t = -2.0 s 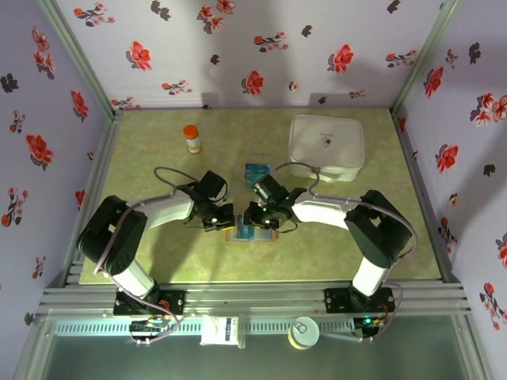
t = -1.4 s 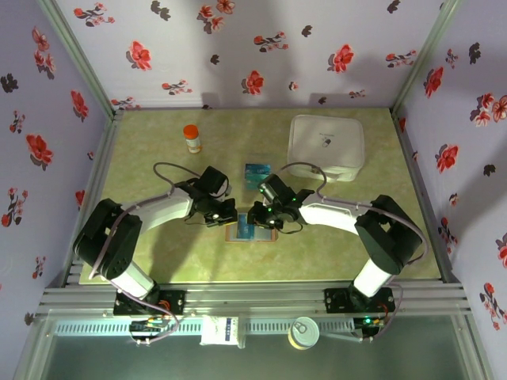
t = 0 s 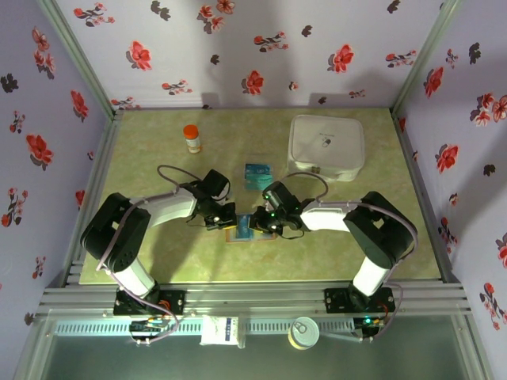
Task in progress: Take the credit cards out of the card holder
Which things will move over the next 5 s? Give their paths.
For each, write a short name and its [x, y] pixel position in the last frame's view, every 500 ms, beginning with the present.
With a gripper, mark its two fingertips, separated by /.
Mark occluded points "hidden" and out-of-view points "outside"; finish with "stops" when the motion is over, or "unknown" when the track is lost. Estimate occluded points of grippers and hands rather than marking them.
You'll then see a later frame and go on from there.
blue credit card: [246, 226] [244, 226] [243, 226] [243, 226] [249, 225] [254, 216] [261, 195] [262, 175] [259, 165] stops
robot's left gripper: [234, 224]/[234, 224] [234, 224]/[234, 224] [234, 224]/[234, 224] [234, 224]/[234, 224] [234, 224]/[234, 224] [233, 223]/[233, 223] [233, 215]/[234, 214] [218, 221]/[221, 221] [215, 223]/[218, 222] [216, 222]/[218, 221] [220, 214]/[222, 213]
robot's right gripper: [250, 226]/[252, 227] [253, 224]/[254, 224] [250, 225]/[253, 226] [247, 223]/[249, 224] [253, 221]/[254, 222] [258, 215]/[259, 215] [263, 191]/[263, 191] [265, 165]/[265, 165] [258, 165]/[258, 164] [261, 162]/[262, 158] [260, 164]/[263, 160]

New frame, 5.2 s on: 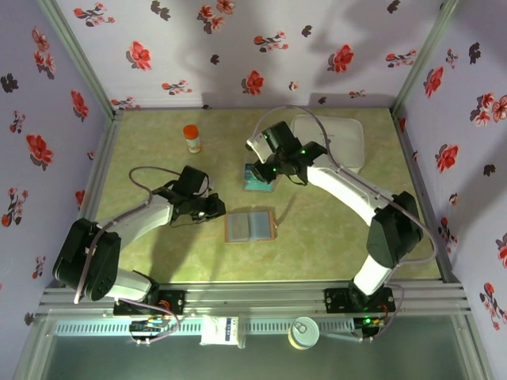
robot's left gripper: [222, 211]/[224, 210] [223, 210]/[225, 209] [231, 216]/[231, 216] [231, 220]/[231, 220] [226, 224]/[226, 224] stops
robot's right gripper: [255, 171]/[260, 167] [252, 183]/[257, 181] [251, 202]/[258, 202] [243, 215]/[250, 217] [240, 223]/[246, 225] [237, 223]/[242, 225] [242, 224]/[247, 225] [246, 225]/[251, 226] [241, 221]/[246, 223] [243, 225]/[247, 226] [246, 226]/[250, 227]

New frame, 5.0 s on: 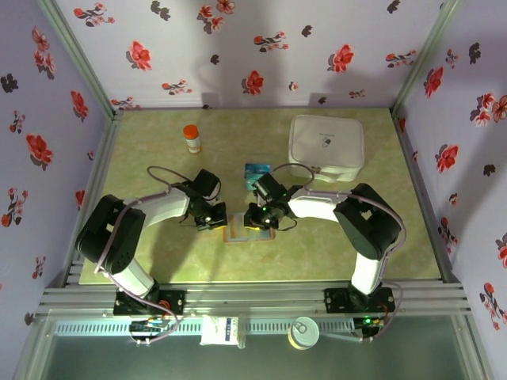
robot's left gripper: [224, 223]/[224, 223] [228, 213]/[233, 211] [233, 221]/[239, 218] [237, 219]/[241, 217] [248, 218]/[256, 215] [255, 220]/[266, 216] [240, 214]/[250, 209] [227, 222]/[229, 222] stops
robot's right gripper: [246, 226]/[250, 227] [247, 226]/[250, 227] [247, 225]/[251, 227] [246, 217]/[251, 219] [266, 203]/[272, 206] [271, 203]/[277, 206] [261, 213]/[266, 215] [242, 217]/[247, 219] [240, 220]/[245, 222] [241, 223]/[246, 224] [240, 224]/[243, 225]

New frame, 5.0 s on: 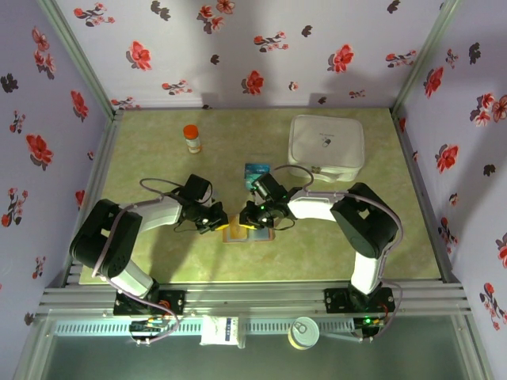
yellow credit card: [238, 226] [242, 226] [245, 226] [245, 226] [244, 226] [244, 226] [243, 226] [242, 226] [243, 225] [251, 218] [262, 193]
robot's right gripper: [240, 224]/[243, 225] [244, 223]/[249, 225] [243, 218]/[248, 219] [247, 219]/[252, 220] [248, 224]/[254, 225] [246, 224]/[251, 226] [246, 224]/[250, 226] [247, 224]/[249, 224] [246, 223]/[247, 223] [255, 216]/[255, 216] [265, 193]/[266, 192]

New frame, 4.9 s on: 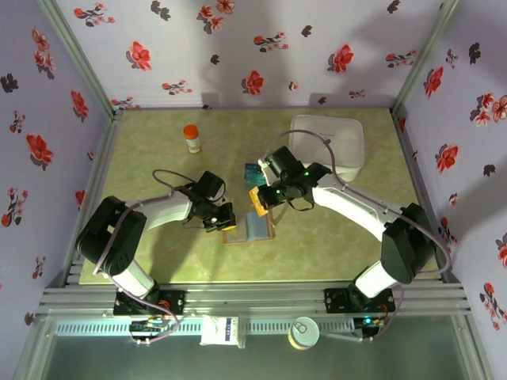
yellow credit card: [258, 201] [268, 168] [265, 154] [262, 157] stops
robot's left gripper: [234, 224]/[234, 224] [231, 215]/[232, 215] [222, 219]/[223, 219] [220, 222]/[221, 221] [220, 222]/[221, 221] [221, 220]/[221, 220] [221, 223]/[221, 223] stops
robot's right gripper: [261, 199]/[261, 199] [274, 163]/[274, 162] [264, 149]/[264, 149] [263, 155]/[264, 152] [266, 149]/[268, 146] [253, 173]/[257, 171] [252, 200]/[256, 199] [245, 215]/[251, 216] [238, 224]/[243, 225] [237, 225]/[241, 226] [243, 227]/[248, 228]

